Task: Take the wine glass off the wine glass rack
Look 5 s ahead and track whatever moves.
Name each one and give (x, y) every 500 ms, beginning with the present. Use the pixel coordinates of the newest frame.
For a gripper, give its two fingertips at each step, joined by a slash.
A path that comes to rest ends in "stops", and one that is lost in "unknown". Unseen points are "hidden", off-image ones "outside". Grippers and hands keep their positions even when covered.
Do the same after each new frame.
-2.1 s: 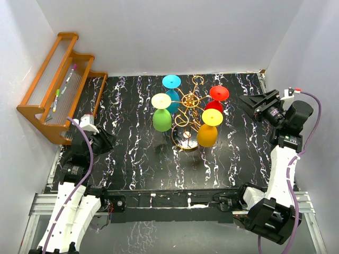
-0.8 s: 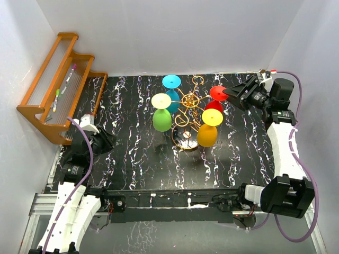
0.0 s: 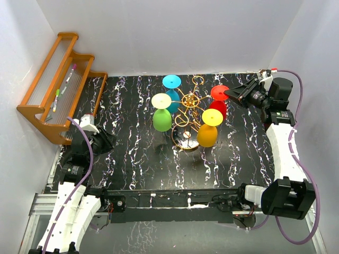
red wine glass: (218, 104) (219, 100) (212, 100) (214, 104) (193, 104) (166, 104) (140, 104) (137, 115) (139, 127) (137, 126) (132, 129)
robot's left gripper: (113, 138)/(116, 137) (113, 138)/(116, 137) (113, 138)/(116, 137) (113, 138)/(116, 137) (113, 138)/(116, 137) (110, 132)/(114, 130) (98, 128)/(102, 124) (111, 151)/(113, 145) (119, 154)/(120, 148) (123, 157)/(124, 149) (125, 154)/(125, 152)
robot's right gripper: (225, 91)/(226, 92) (225, 87)/(225, 88) (218, 88)/(218, 88) (216, 92)/(217, 93) (226, 94)/(227, 94) (217, 70)/(218, 70) (137, 107)/(138, 106) (134, 148)/(135, 147) (134, 157)/(135, 156) (129, 159)/(129, 157) (125, 162)/(125, 161)

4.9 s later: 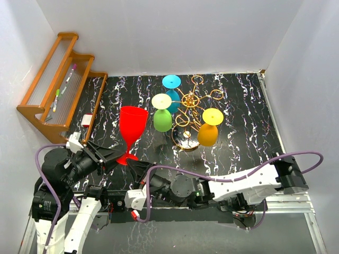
red wine glass: (132, 129) (127, 137) (121, 145) (118, 151) (119, 152) (120, 150) (121, 149) (131, 125) (175, 71) (227, 60) (238, 92)
robot's left gripper: (124, 155)/(125, 151) (122, 154)/(122, 154) (111, 156)/(111, 156) (103, 158)/(104, 157) (102, 158)/(102, 158) (102, 157)/(103, 157) (103, 156)/(103, 156) (100, 151)/(103, 147) (96, 128)/(103, 121) (107, 125)/(116, 121) (113, 134)/(121, 132)
robot's right gripper: (125, 162)/(125, 161) (132, 167)/(135, 158) (154, 154)/(160, 145) (141, 125)/(153, 113) (132, 137)/(139, 127) (135, 135)/(142, 124) (129, 142)/(135, 132) (131, 129)/(132, 128) (195, 47)/(196, 47) (252, 65)/(253, 65) (250, 97)/(251, 98)

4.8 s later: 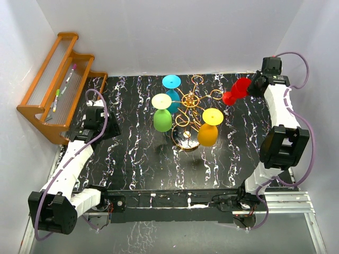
red wine glass: (238, 90) (238, 94) (237, 99) stops
yellow-orange wine glass: (209, 129) (209, 129) (209, 129) (209, 129) (209, 129) (209, 129) (210, 129) (210, 128) (211, 127) (213, 123) (211, 118)
robot's right gripper: (249, 93)/(250, 93) (252, 98)/(253, 99) (247, 98)/(250, 99) (244, 97)/(248, 100) (249, 82)/(255, 86) (223, 107)/(228, 111) (219, 114)/(222, 118) (219, 114)/(222, 117) (219, 114)/(220, 115) (220, 108)/(220, 108) (218, 103)/(218, 104)

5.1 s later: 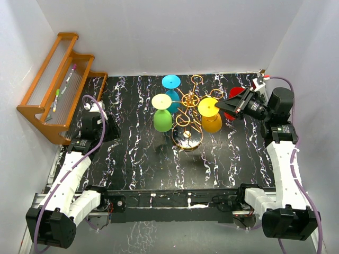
yellow-orange wine glass: (211, 116) (204, 117) (204, 121) (203, 119) (203, 119) (203, 124) (206, 134) (206, 140) (202, 139) (196, 137) (187, 135)
robot's left gripper: (112, 132)/(119, 130) (112, 132)/(119, 130) (112, 132)/(119, 130) (112, 132)/(120, 130) (112, 132)/(120, 130) (112, 132)/(120, 130) (114, 132)/(121, 130) (133, 134)/(137, 134) (144, 149)/(143, 152) (152, 141)/(153, 141) (162, 140)/(162, 140)
robot's right gripper: (216, 104)/(216, 104) (201, 105)/(201, 106) (204, 112)/(204, 113) (203, 111)/(204, 111) (199, 110)/(200, 111) (201, 116)/(201, 116) (206, 126)/(207, 126) (208, 140)/(209, 140) (205, 140)/(205, 140) (201, 130)/(202, 130) (192, 126)/(192, 126)

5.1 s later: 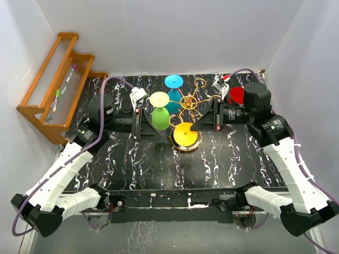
yellow-orange wine glass: (186, 134) (179, 139) (181, 139) (184, 139) (188, 134) (196, 104) (204, 83) (209, 76) (196, 80) (193, 81) (194, 83)
robot's left gripper: (164, 140)/(165, 140) (176, 143)/(176, 143) (179, 146)/(179, 146) (182, 149)/(182, 149) (174, 141)/(177, 143) (148, 144)/(150, 147) (154, 137)/(157, 136) (162, 133)/(166, 129) (165, 122)/(168, 117) (178, 115)/(182, 110) (182, 109)/(182, 108)
robot's right gripper: (190, 127)/(190, 127) (181, 132)/(181, 132) (183, 138)/(184, 137) (183, 143)/(183, 143) (188, 141)/(188, 141) (193, 118)/(193, 117) (195, 113)/(195, 111) (197, 109)/(197, 108) (188, 113)/(188, 111) (186, 114)/(186, 112) (185, 114)/(186, 110)

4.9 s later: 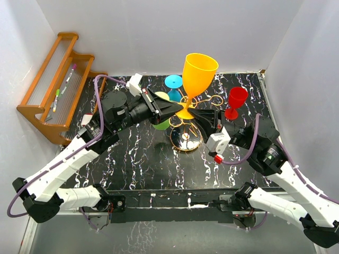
yellow-orange wine glass: (198, 80) (178, 98) (153, 114) (141, 120) (147, 121) (161, 108) (189, 74) (219, 44) (235, 63) (247, 84) (256, 99)
robot's left gripper: (182, 108)/(183, 107) (169, 116)/(169, 116) (132, 125)/(132, 124) (111, 128)/(111, 128) (122, 126)/(122, 126) (128, 123)/(128, 123) (111, 126)/(118, 123) (111, 131)/(119, 129) (118, 134)/(127, 134) (120, 139)/(128, 140) (119, 137)/(127, 138)
robot's right gripper: (185, 112)/(186, 110) (183, 121)/(186, 111) (189, 93)/(191, 91) (170, 92)/(178, 84) (166, 111)/(171, 103) (167, 113)/(167, 112) (178, 89)/(179, 89) (230, 47)/(232, 47) (267, 73)/(268, 73) (267, 95)/(268, 96) (266, 104)/(266, 105)

